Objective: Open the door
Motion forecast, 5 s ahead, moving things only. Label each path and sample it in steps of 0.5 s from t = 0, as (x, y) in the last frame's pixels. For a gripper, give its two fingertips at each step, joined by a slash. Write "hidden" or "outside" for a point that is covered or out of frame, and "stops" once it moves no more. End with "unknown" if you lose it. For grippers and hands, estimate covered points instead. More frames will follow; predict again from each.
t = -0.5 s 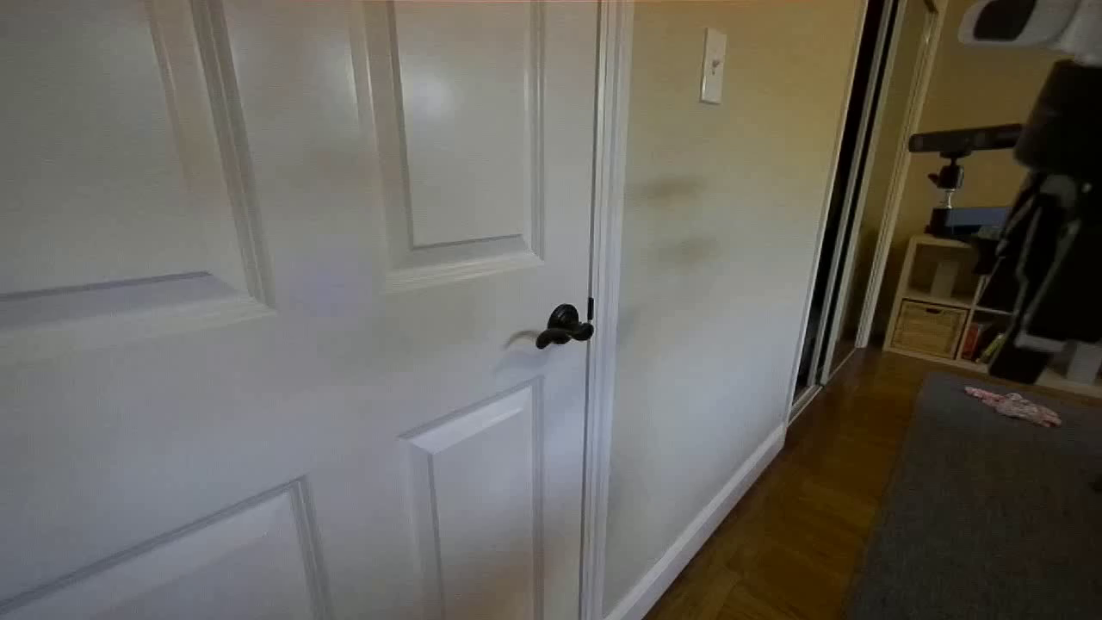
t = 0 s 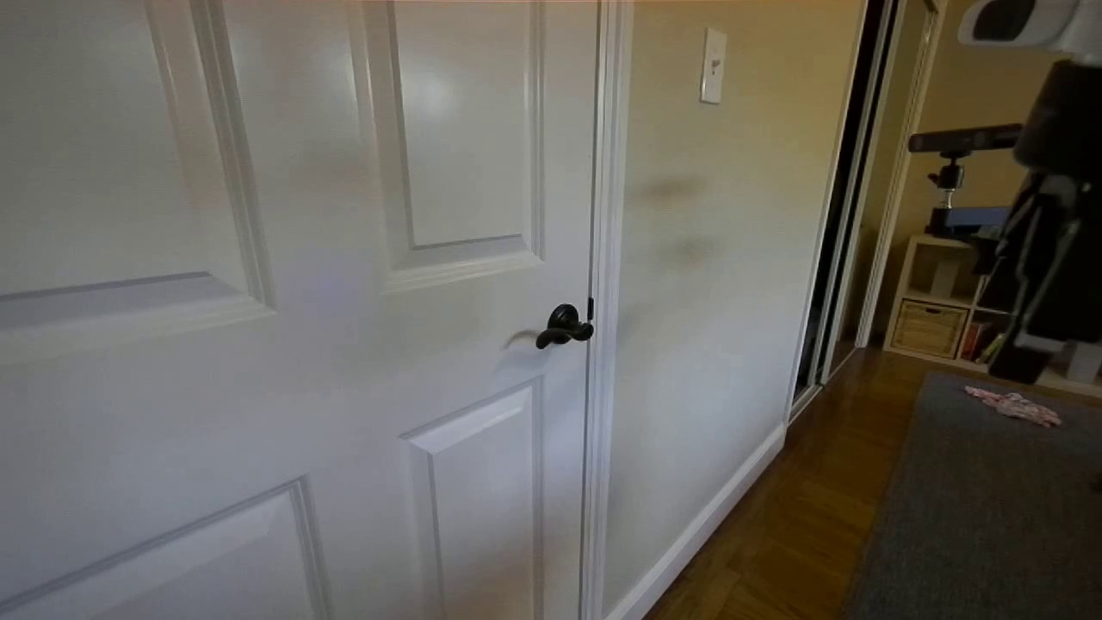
gripper: (992, 307)/(1006, 371) (943, 318)/(949, 372) (827, 329)/(812, 371) (786, 324)/(765, 362) (783, 327)/(760, 363) (742, 338)/(695, 361) (708, 341)/(648, 346) (663, 340)/(600, 329) (626, 317)/(568, 292) (606, 324)/(551, 298) (604, 339)/(550, 314)

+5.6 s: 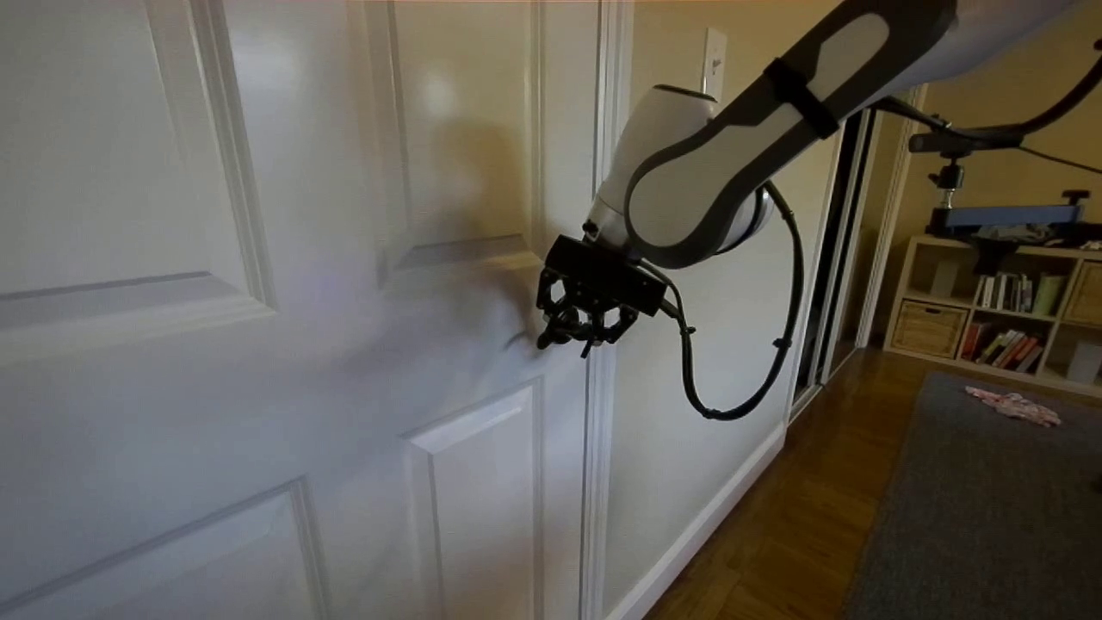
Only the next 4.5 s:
white panelled door with black lever handle: (296, 310) (296, 310) (296, 310) (304, 310) (313, 310) (329, 310) (348, 310) (364, 310) stops
gripper: (584, 352)/(548, 335) (572, 347)/(551, 336) (571, 355)/(551, 345) (569, 380)/(564, 379) (581, 388)/(576, 387) (617, 409)/(612, 408) (650, 424)/(634, 418) (698, 430)/(646, 411) (714, 411)/(628, 385) (808, 334)/(746, 315)

